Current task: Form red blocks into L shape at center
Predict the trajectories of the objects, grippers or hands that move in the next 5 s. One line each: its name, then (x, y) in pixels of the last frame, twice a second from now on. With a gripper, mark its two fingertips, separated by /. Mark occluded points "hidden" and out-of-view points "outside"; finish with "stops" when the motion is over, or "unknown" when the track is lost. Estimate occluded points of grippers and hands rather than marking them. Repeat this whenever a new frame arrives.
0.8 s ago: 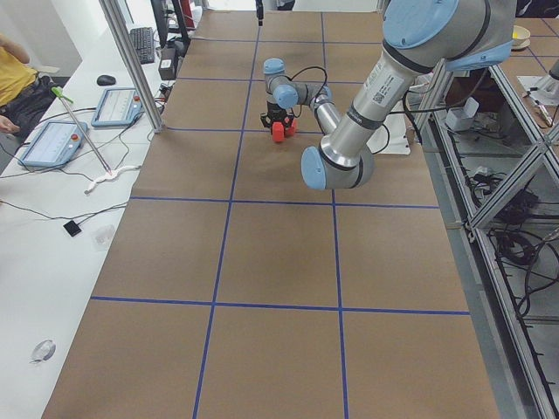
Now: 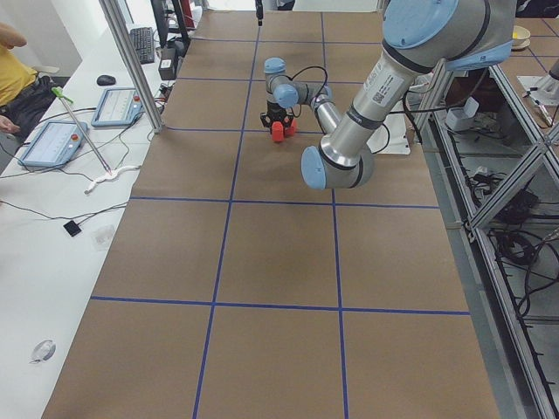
robot's left gripper: (272, 134)/(283, 134) (272, 133)/(283, 134) (270, 133)/(283, 133) (268, 131)/(285, 131) (261, 123)/(280, 125) (235, 135)/(257, 136) (211, 181)/(234, 174) (206, 256)/(226, 235) (245, 319)/(257, 287) (256, 326)/(265, 293) (254, 324)/(264, 291)
robot's right gripper: (259, 27)/(257, 19) (259, 27)/(257, 19) (259, 27)/(257, 19) (259, 27)/(257, 19) (259, 24)/(258, 16) (268, 11)/(265, 3) (280, 4)/outside (284, 5)/outside stops

